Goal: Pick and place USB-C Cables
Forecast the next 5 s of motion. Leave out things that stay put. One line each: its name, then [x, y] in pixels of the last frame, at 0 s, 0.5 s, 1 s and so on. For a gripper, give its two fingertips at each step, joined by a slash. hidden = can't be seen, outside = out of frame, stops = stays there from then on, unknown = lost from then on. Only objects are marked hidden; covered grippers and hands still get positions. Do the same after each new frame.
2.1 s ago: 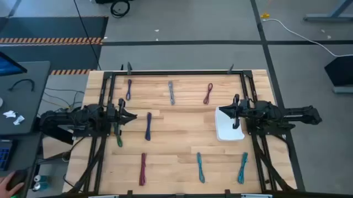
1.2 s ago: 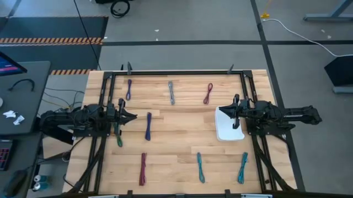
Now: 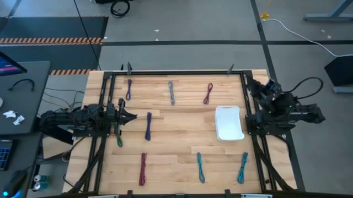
grey bundled cable: [172, 93] [172, 93] [172, 93] [172, 93] [172, 93] [172, 93] hidden hidden hidden [234, 124] [234, 123]
robot's right gripper: [247, 76]/[246, 76] [189, 73]/[190, 72] [167, 84]/[171, 82] [170, 97]/[176, 95] [170, 97]/[176, 94] [169, 104]/[174, 101] [172, 102]/[172, 101] [186, 93]/[186, 93] [223, 121]/[224, 120] [234, 134]/[235, 134] [234, 132]/[235, 132]

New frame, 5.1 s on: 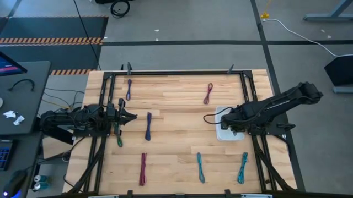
teal bundled cable: [201, 168] [201, 168] [201, 168] [201, 168] [201, 168] [201, 168] [201, 168] [200, 166] [197, 155] [207, 135] [227, 123]
robot's right gripper: [234, 132]/[235, 132] [233, 132]/[238, 132] [218, 123]/[223, 122] [188, 152]/[189, 151] [196, 176]/[201, 175] [197, 173]/[204, 171] [199, 169]/[206, 167] [200, 168]/[202, 168] [198, 163]/[198, 163] [202, 132]/[203, 132] [235, 122]/[235, 122]

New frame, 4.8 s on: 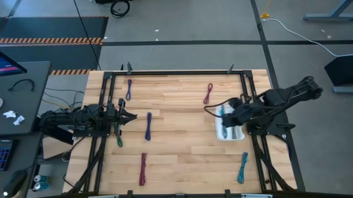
teal bundled cable: [223, 122] [232, 123] [228, 124] stops
teal bundled cable: [243, 168] [243, 168] [243, 168] [243, 168] [243, 168] [243, 168] [243, 168] [243, 168] [241, 169] [237, 175] [231, 149]
robot's right gripper: [223, 124]/[224, 124] [237, 123]/[238, 123] [227, 126]/[228, 126] [228, 126]/[230, 126] [225, 118]/[229, 118] [212, 147]/[214, 146] [244, 178]/[248, 176] [241, 172]/[251, 169] [238, 169]/[244, 168] [239, 173]/[240, 173] [222, 156]/[222, 156]

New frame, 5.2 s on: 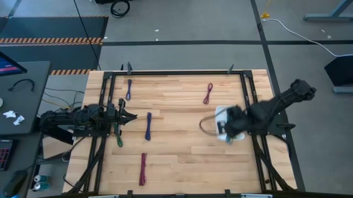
maroon bundled cable: [208, 94] [208, 94] [208, 94] [208, 94] [208, 94] [208, 94] [208, 94] [212, 95] [219, 110] [225, 128] [223, 126]
robot's right gripper: [228, 129]/[229, 129] [224, 123]/[224, 123] [225, 129]/[228, 129] [219, 120]/[223, 119] [202, 88]/[207, 88] [203, 90]/[212, 90] [205, 93]/[208, 92] [206, 84]/[206, 84] [227, 115]/[227, 115] [221, 126]/[221, 126] [220, 121]/[221, 121]

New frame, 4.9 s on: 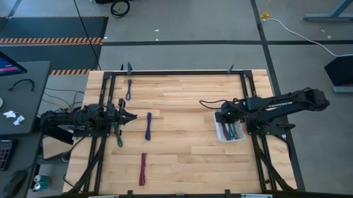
purple bundled cable: [129, 90] [129, 90] [129, 90] [129, 90] [129, 90] [129, 90] [129, 90] [129, 90] [129, 90] [140, 90] [166, 88]
robot's left gripper: [137, 117]/[137, 118] [137, 117]/[137, 118] [137, 116]/[137, 118] [99, 90]/[99, 91] [114, 75]/[114, 76] [125, 65]/[126, 65] [124, 81]/[124, 81] [126, 85]/[130, 85] [128, 87]/[131, 88] [138, 89]/[138, 89] [170, 86]/[170, 86]
robot's right gripper: [221, 122]/[222, 122] [219, 122]/[221, 122] [221, 117]/[224, 117] [209, 96]/[212, 95] [205, 92]/[208, 92] [202, 91]/[205, 91] [202, 91]/[204, 91] [201, 93]/[204, 92] [201, 95]/[204, 95] [201, 98]/[204, 97] [194, 95]/[197, 94]

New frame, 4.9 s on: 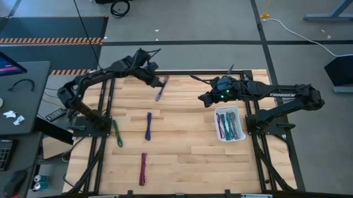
purple bundled cable: [162, 89] [180, 85] [180, 86] [180, 84] [181, 85] [200, 99] [227, 123] [233, 126] stops
robot's left gripper: [165, 86]/[165, 87] [181, 82]/[181, 82] [181, 82]/[181, 82] [181, 81]/[181, 82] [182, 81]/[181, 81] [177, 86]/[177, 87] [173, 89]/[174, 91] [173, 89]/[174, 90] [173, 89]/[174, 90] [174, 90]/[174, 91] [172, 92]/[172, 93]
robot's right gripper: [198, 98]/[201, 96] [184, 88]/[186, 84] [179, 98]/[179, 94] [181, 92]/[180, 88] [175, 91]/[175, 89] [196, 99]/[197, 98] [230, 133]/[231, 133] [233, 133]/[234, 133] [234, 126]/[235, 126] [233, 128]/[235, 128] [226, 118]/[230, 117]

